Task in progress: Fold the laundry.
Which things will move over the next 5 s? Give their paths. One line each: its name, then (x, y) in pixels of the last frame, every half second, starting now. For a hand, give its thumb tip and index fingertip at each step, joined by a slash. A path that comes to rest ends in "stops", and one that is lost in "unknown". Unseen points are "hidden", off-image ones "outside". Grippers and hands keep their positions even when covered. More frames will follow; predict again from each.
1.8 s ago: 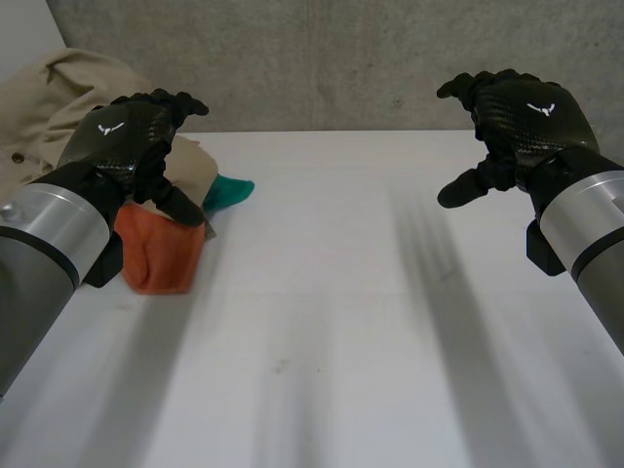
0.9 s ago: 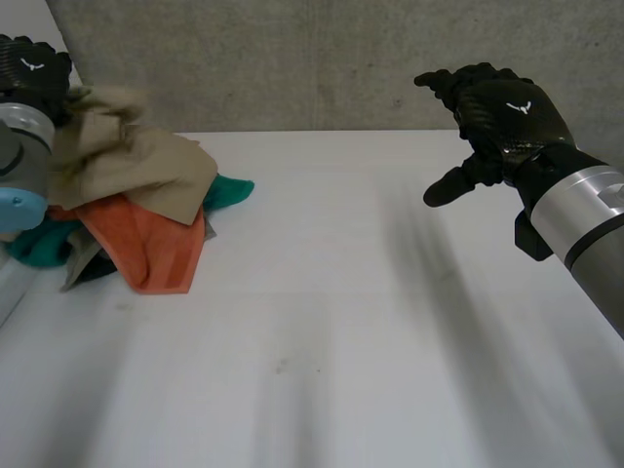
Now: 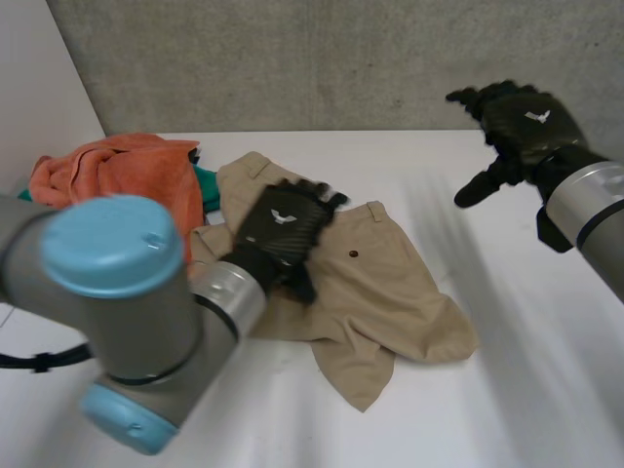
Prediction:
khaki shorts: (331, 278) (328, 278) (309, 275) (300, 288) (311, 292) (324, 266) (303, 254) (274, 234) (300, 243) (340, 261) (353, 278)
left robot hand: (308, 297)/(344, 199) (227, 318)/(253, 241) (183, 249)/(197, 210) (198, 169)/(205, 153) (209, 154)/(216, 137) (207, 156)/(215, 137) (182, 140)/(190, 121) (208, 80)/(211, 55) (225, 151)/(235, 111) (235, 257)/(255, 200) (228, 290)/(251, 221)
right robot hand: (459, 202)/(449, 97) (427, 264)/(392, 182) (376, 292)/(344, 241) (371, 333)/(340, 290) (401, 316)/(358, 250) (394, 216)/(351, 137) (436, 107)/(433, 25) (343, 222)/(309, 154) (351, 291)/(313, 239) (394, 336)/(364, 297) (400, 306)/(369, 261)

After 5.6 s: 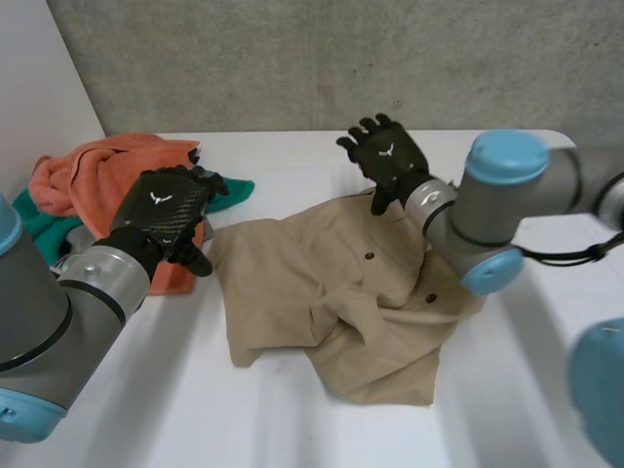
khaki shorts: (346, 297) (349, 295) (375, 249) (357, 121) (348, 83) (354, 182) (360, 281) (361, 205) (361, 87) (346, 133) (333, 280)
left robot hand: (207, 270)/(226, 190) (185, 268)/(204, 190) (229, 229)/(245, 158) outside outside outside (224, 310)/(244, 278) outside outside (232, 222)/(241, 193) (195, 355)/(216, 320)
right robot hand: (376, 211)/(339, 142) (388, 213)/(366, 178) (388, 99)/(371, 83) outside outside outside (498, 339)/(436, 249) outside outside (432, 202)/(414, 171) (472, 322)/(438, 292)

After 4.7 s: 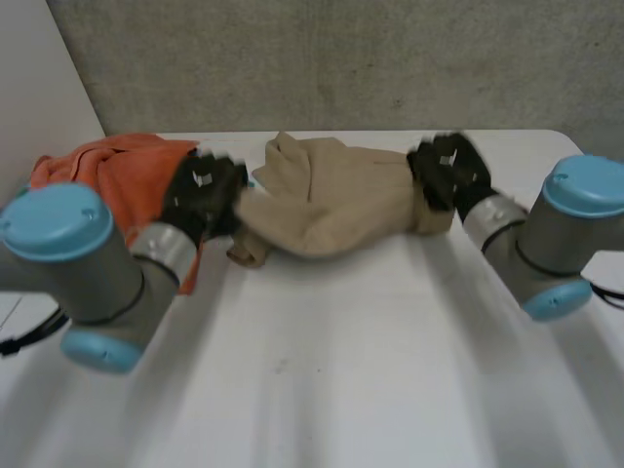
khaki shorts: (336, 195) (331, 336) (327, 346) (327, 327) (322, 327) (322, 320) (337, 287) (358, 271) (388, 279) (393, 289) (346, 300)
left robot hand: (232, 222)/(241, 193) (171, 444)/(200, 405) (228, 282)/(266, 216) (210, 273)/(230, 242) (169, 330)/(206, 251) (177, 432)/(207, 388) (221, 291)/(244, 235) (245, 214)/(266, 144) (240, 232)/(264, 147) (239, 244)/(263, 148) (255, 260)/(276, 164)
right robot hand: (432, 202)/(414, 171) (499, 403)/(453, 373) (470, 378)/(432, 348) (472, 369)/(439, 336) (454, 351)/(421, 320) (460, 348)/(434, 317) (459, 277)/(436, 224) (480, 240)/(459, 180) (534, 254)/(512, 210) (515, 271)/(483, 225) (359, 301)/(309, 216)

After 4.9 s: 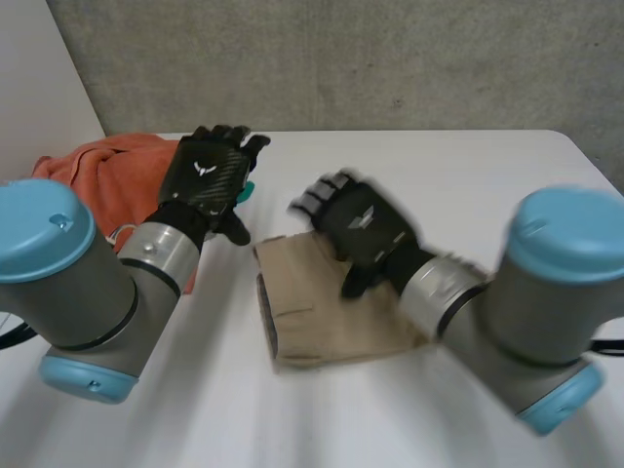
khaki shorts: (346, 300) (346, 300) (346, 300) (350, 290) (510, 216) (591, 189) (593, 198) stops
orange towel: (132, 205) (132, 205) (132, 205) (132, 205) (132, 205) (132, 205) (132, 205) (143, 211) (201, 242) (258, 273) (304, 297)
left robot hand: (244, 240)/(266, 140) (300, 338)/(315, 256) (278, 249)/(321, 143) (318, 318)/(387, 201) (337, 287)/(409, 162) (345, 272)/(416, 144) (262, 246)/(311, 132) (101, 186)/(106, 98) (143, 223)/(151, 132) (184, 260)/(196, 167) (199, 315)/(223, 224)
right robot hand: (347, 293)/(293, 206) (408, 330)/(374, 257) (459, 276)/(443, 182) (408, 301)/(401, 251) (539, 235)/(524, 202) outside outside (468, 255)/(436, 164) (463, 285)/(432, 192) (458, 314)/(428, 221) (437, 370)/(403, 272)

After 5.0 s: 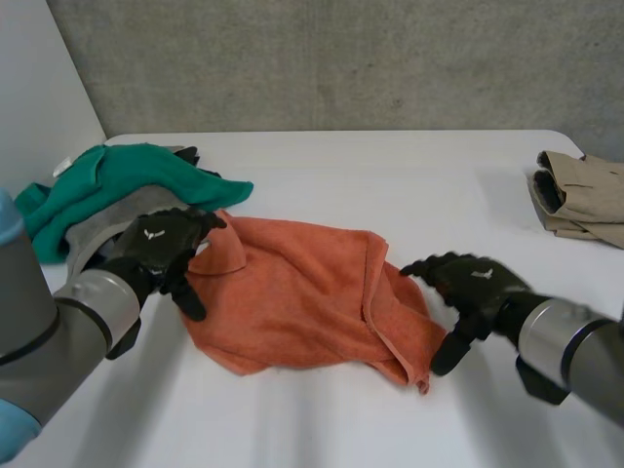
orange towel: (304, 297) (300, 297) (307, 297) (311, 184) (332, 252) (327, 265) (323, 259) (323, 249) (304, 215) (289, 183) (353, 225)
left robot hand: (199, 315)/(223, 224) (227, 274)/(253, 183) (299, 259)/(320, 219) (263, 198)/(275, 162) (241, 310)/(260, 248) (223, 292)/(243, 245) (229, 259)/(241, 239) (195, 201)/(203, 182) (177, 106)/(190, 91) (154, 48)/(170, 37) (125, 148)/(128, 128)
right robot hand: (437, 370)/(403, 272) (397, 327)/(384, 292) (409, 237)/(388, 213) (420, 156)/(402, 117) (423, 274)/(399, 235) (428, 290)/(404, 256) (431, 278)/(408, 248) (446, 273)/(425, 224) (443, 303)/(438, 226) (461, 264)/(466, 207) (596, 146)/(592, 117)

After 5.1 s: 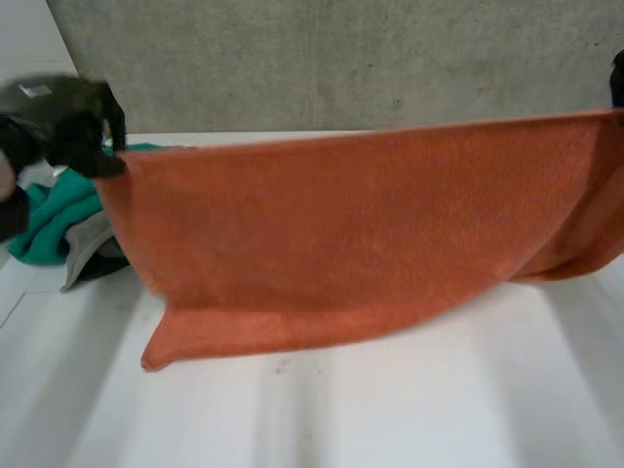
orange towel: (366, 234) (356, 68) (361, 183) (369, 246) (380, 275) (383, 275) (394, 274) (390, 268) (369, 288) (355, 291) (342, 295)
left robot hand: (119, 168)/(120, 146) outside (171, 222)/(178, 202) (169, 276)/(184, 253) (180, 248)/(199, 210) (196, 243)/(217, 162) (197, 258)/(221, 169) (190, 264)/(216, 174) (239, 266)/(269, 169) (257, 291)/(277, 200) (274, 316)/(285, 231)
right robot hand: (622, 122)/(617, 99) outside (536, 188)/(527, 168) (561, 243)/(540, 214) (548, 228)/(526, 185) (559, 245)/(542, 181) (567, 273)/(552, 245) (346, 254)/(327, 224) (403, 289)/(369, 199) (390, 303)/(362, 220) (378, 316)/(355, 242)

